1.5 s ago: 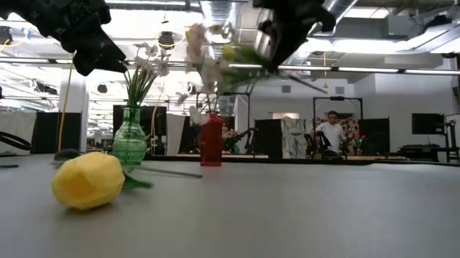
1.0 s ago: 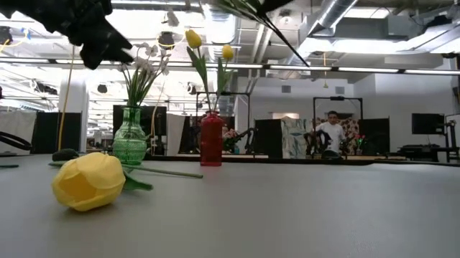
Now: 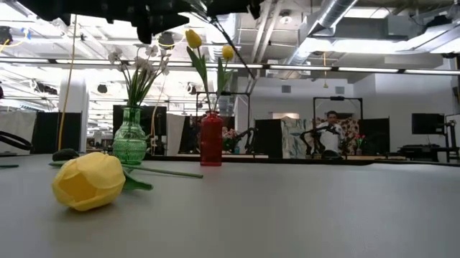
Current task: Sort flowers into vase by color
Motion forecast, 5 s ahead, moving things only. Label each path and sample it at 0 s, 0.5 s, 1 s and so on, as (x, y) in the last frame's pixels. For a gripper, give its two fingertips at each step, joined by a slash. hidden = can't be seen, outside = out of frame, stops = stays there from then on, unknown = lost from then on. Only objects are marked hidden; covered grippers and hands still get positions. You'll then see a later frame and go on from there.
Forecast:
white flower bunch: (203, 13) (199, 17) (195, 21) (190, 25) (163, 18) (136, 11) (120, 22) (121, 33) (127, 49) (132, 65) (132, 75)
robot's left gripper: (189, 19)/(191, 9) (188, 19)/(190, 9) (189, 15)/(190, 5) (189, 11)/(190, 10) (181, 17)/(181, 17) (144, 10)/(144, 9) (123, 19)/(123, 19) (128, 30)/(128, 30) (133, 46)/(133, 46) (135, 56)/(138, 55) (127, 64)/(135, 63)
robot's right gripper: (212, 11)/(212, 12) (196, 18)/(197, 19) (190, 21)/(191, 22) (188, 15)/(189, 17) (190, 21)/(195, 28) (197, 34)/(201, 40) stops

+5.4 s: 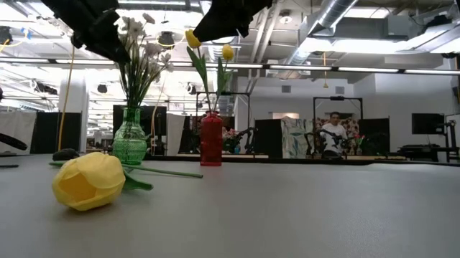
black tulip: (121, 166) (121, 166) (121, 166) (121, 166) (121, 166) (121, 165) (117, 164) (117, 145) (149, 106) (188, 84) (248, 43)
robot's left gripper: (123, 62)/(129, 61) (103, 62)/(106, 57) (100, 62)/(99, 53) (94, 86)/(93, 78) stops
robot's right gripper: (197, 34)/(201, 39) (196, 35)/(201, 40) (186, 45)/(191, 52) (148, 89)/(156, 94) (113, 129)/(123, 131) (111, 162)/(123, 162) (121, 165)/(124, 165) (128, 153)/(129, 153) (164, 100)/(164, 100) (206, 84)/(206, 84) (259, 46)/(260, 47)

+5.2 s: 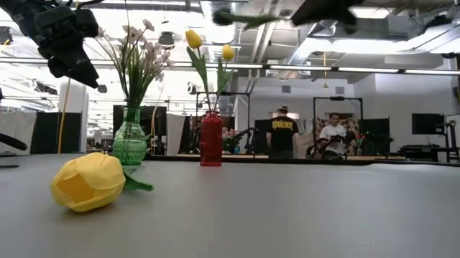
white flower bunch: (130, 81) (130, 81) (132, 81) (140, 81) stops
robot's left gripper: (96, 86)/(97, 79) (100, 83)/(100, 76) (130, 52)/(130, 40) outside outside outside outside outside outside outside outside
robot's right gripper: (290, 24)/(290, 25) outside outside outside outside outside outside outside outside outside outside

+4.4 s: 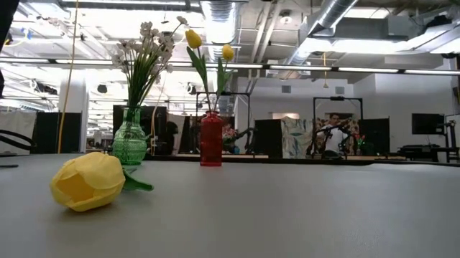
robot's right gripper: outside outside outside outside outside outside (336, 3)/(346, 7) (340, 21)/(349, 24) stops

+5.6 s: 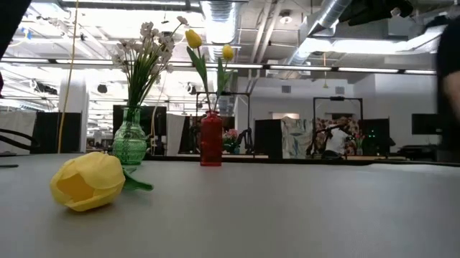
robot's left gripper: outside outside outside outside outside outside outside outside (160, 70)/(146, 66) (147, 134)/(126, 133) (134, 163)/(104, 163)
robot's right gripper: (339, 21)/(349, 25) (339, 22)/(349, 26) (340, 23)/(349, 27) (340, 23)/(349, 27) (340, 23)/(349, 27) (340, 23)/(349, 27) (340, 23)/(349, 27) (340, 24)/(349, 27) (340, 42)/(349, 44) (335, 67)/(344, 69) (332, 89)/(341, 89)

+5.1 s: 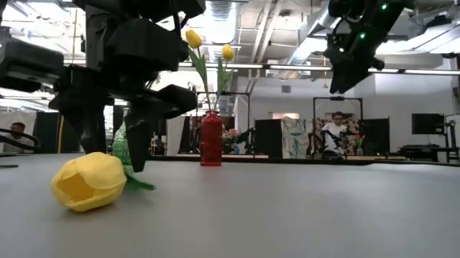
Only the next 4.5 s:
yellow tulip: (97, 182) (116, 181) (176, 173) (207, 79) (217, 62) (228, 44) (238, 27) (236, 33) (235, 40) (234, 44)
robot's left gripper: (138, 167)/(107, 168) (134, 171)/(117, 173) (137, 170)/(137, 170) (190, 86)/(190, 86) outside outside (239, 22)/(239, 22) (235, 28)/(235, 28) (234, 36)/(234, 36) (231, 46)/(231, 46)
robot's right gripper: (331, 94)/(340, 94) (332, 112)/(340, 112) (331, 114)/(337, 116) (332, 99)/(338, 101) (329, 96)/(334, 99) stops

